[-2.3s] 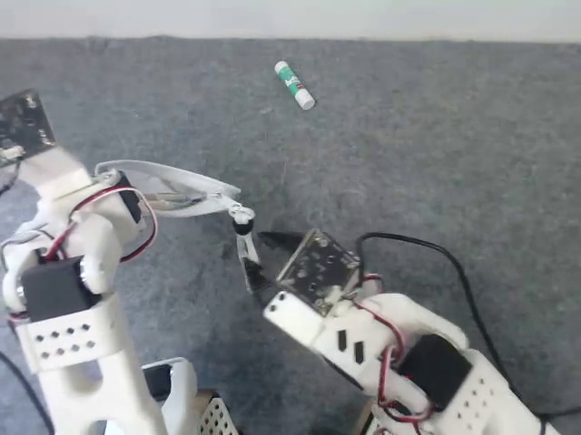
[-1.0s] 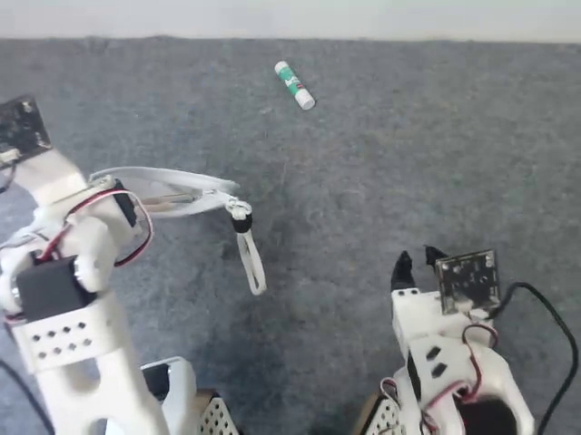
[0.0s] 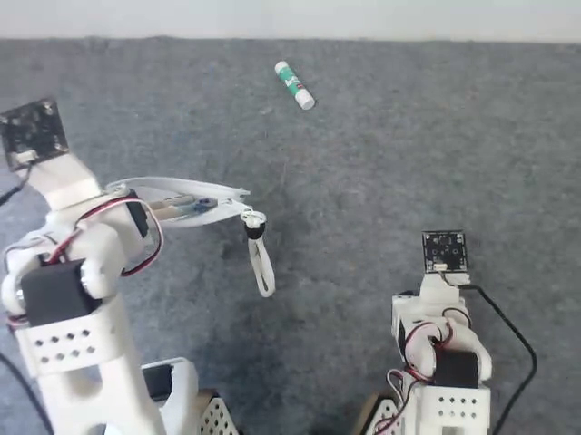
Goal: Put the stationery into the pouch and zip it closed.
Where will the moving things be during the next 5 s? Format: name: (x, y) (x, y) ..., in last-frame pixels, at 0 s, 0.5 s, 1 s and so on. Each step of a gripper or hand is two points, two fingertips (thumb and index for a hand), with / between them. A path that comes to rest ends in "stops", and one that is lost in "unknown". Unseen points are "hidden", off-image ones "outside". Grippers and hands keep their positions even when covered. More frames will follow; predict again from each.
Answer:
translucent white zipper pouch: (177, 202) (183, 192) (190, 182) (192, 179) (191, 180) (191, 178) (191, 181) (192, 189) (192, 196) (193, 205) (195, 215)
green and white glue stick: (294, 85) (294, 85) (294, 85) (294, 85) (294, 85) (293, 90) (293, 123) (294, 174) (295, 224) (295, 234) (295, 234)
left gripper: (129, 212)/(134, 205) (138, 206)/(144, 201) (147, 201)/(153, 197) (149, 202)/(156, 200) (147, 205)/(154, 203) (147, 203)/(154, 201) (145, 206)/(153, 206) (142, 213)/(151, 214) (139, 221)/(148, 223) (138, 228)/(148, 232) (141, 239)/(150, 242)
human hand: outside outside outside outside (221, 63)/(264, 51) (274, 96)/(308, 86) outside outside outside outside outside

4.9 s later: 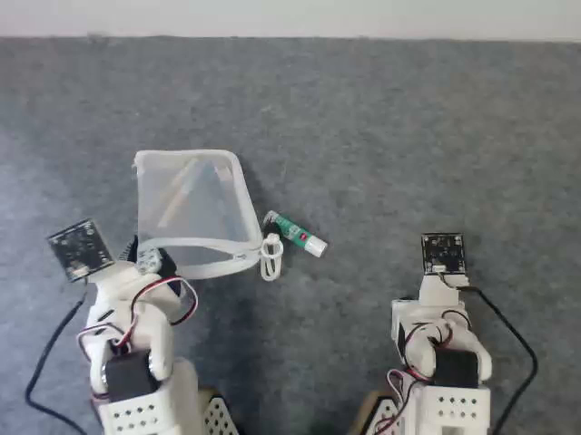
translucent white zipper pouch: (194, 213) (192, 223) (183, 227) stops
left gripper: (137, 235)/(147, 238) (140, 248)/(149, 251) (127, 250)/(136, 253) stops
right gripper: (414, 295)/(428, 294) (412, 295)/(422, 294) (421, 283)/(428, 282) (441, 254)/(446, 254) (456, 227)/(461, 227) (429, 214)/(436, 212) (346, 235)/(360, 225) (297, 241)/(318, 223) (277, 241)/(300, 219) (275, 245)/(298, 224) (276, 250)/(298, 231)

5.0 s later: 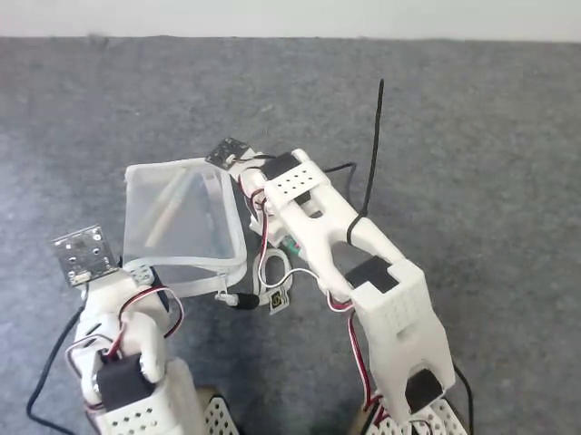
translucent white zipper pouch: (183, 227) (183, 227) (175, 226) (178, 236) (189, 239) (187, 224) (184, 208) stops
green and white glue stick: (292, 244) (294, 254) (306, 245) (320, 235) (324, 231) (335, 222) (347, 214) (324, 196) (243, 188) (209, 170) (193, 170)
left gripper: (126, 250)/(135, 253) (126, 250)/(135, 253) (113, 243)/(123, 246) (113, 229)/(124, 236) (123, 208)/(132, 209) (129, 201)/(138, 199) (136, 195)/(143, 188) stops
right gripper: (276, 250)/(298, 231) (282, 256)/(298, 244) (294, 247)/(310, 236) (310, 235)/(325, 226) (313, 232)/(329, 223) (323, 222)/(340, 212) (333, 211)/(350, 201) (300, 199)/(330, 182) (215, 188)/(250, 169) (183, 164)/(218, 150) (170, 164)/(204, 151)

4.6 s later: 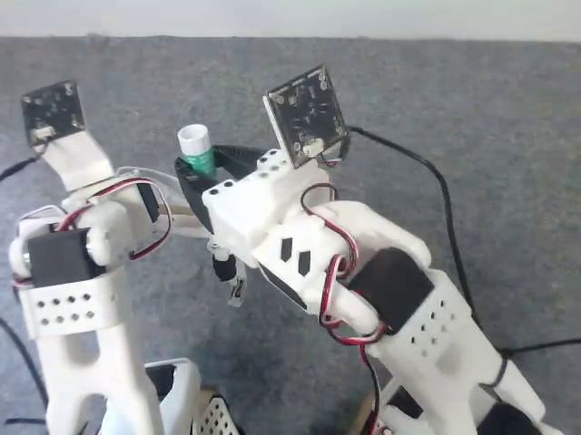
green and white glue stick: (202, 167) (191, 171) (195, 184) (199, 198) (201, 206) (203, 215) (203, 218) (201, 217) (198, 216) stops
right gripper: (177, 160)/(212, 147) (169, 165)/(202, 152) (173, 182)/(201, 163) (178, 199)/(200, 173) (189, 205)/(218, 169) (193, 221)/(225, 179) (202, 241)/(233, 198) (212, 269)/(242, 222) (215, 303)/(246, 250) (207, 283)/(232, 238) (203, 266)/(229, 229)

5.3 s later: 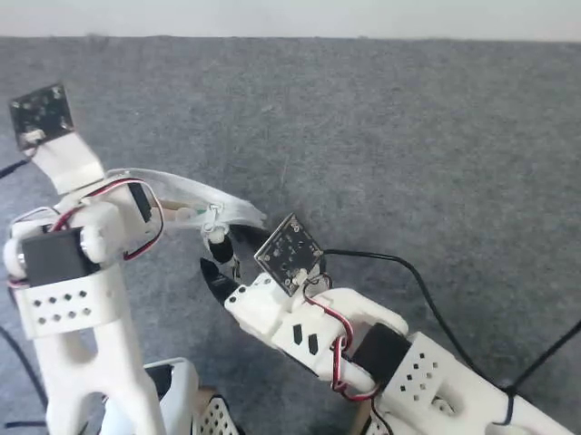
translucent white zipper pouch: (182, 202) (182, 204) (182, 209) (195, 216) (216, 224) (251, 227) (290, 230) (306, 232) (341, 243) stops
green and white glue stick: (197, 213) (197, 214) (197, 220) (198, 220) (208, 223) (257, 247) hidden hidden hidden hidden hidden
left gripper: (129, 197)/(136, 190) (129, 197)/(136, 190) (133, 196)/(140, 189) (155, 190)/(161, 184) (189, 195)/(194, 190) (256, 208)/(262, 212) (308, 228)/(314, 232) (290, 214)/(308, 236) (272, 199)/(305, 224) (271, 199)/(305, 218) (249, 236)/(299, 275)
right gripper: (201, 258)/(229, 225) (202, 253)/(224, 231) (208, 267)/(225, 249) (233, 287)/(246, 271) (243, 310)/(254, 294) (269, 330)/(283, 307) (274, 334)/(292, 307) (279, 326)/(298, 301) (290, 311)/(310, 287) (300, 293)/(321, 272) (302, 290)/(324, 270)

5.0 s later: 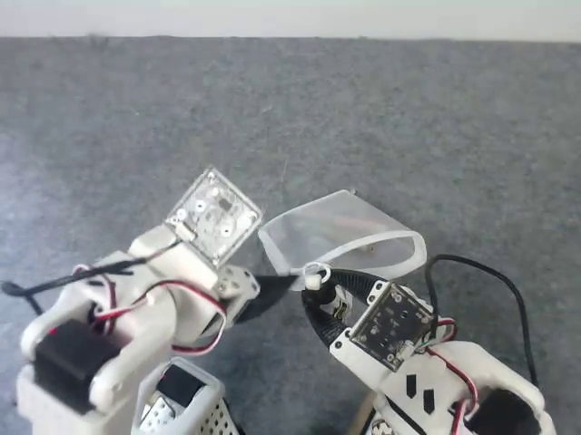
translucent white zipper pouch: (342, 239) (348, 234) (349, 234) (351, 233) (351, 232) (351, 228) (351, 225) (348, 228) (345, 229) (342, 233) (339, 236)
left gripper: (249, 236)/(299, 275) (261, 245)/(309, 309) (295, 246)/(330, 308) (315, 246)/(333, 280) (327, 245)/(334, 262) (327, 245)/(335, 260) (328, 245)/(335, 257) (325, 252)/(330, 266) (323, 255)/(328, 270) (323, 260)/(327, 275) (321, 264)/(326, 278)
right gripper: (302, 290)/(324, 270) (321, 278)/(344, 260) (322, 277)/(345, 260) (323, 277)/(346, 259) (329, 267)/(352, 251) (344, 242)/(366, 231) (360, 217)/(380, 211) (372, 208)/(393, 204) (394, 196)/(416, 193) (416, 191)/(433, 190) (424, 192)/(437, 191)

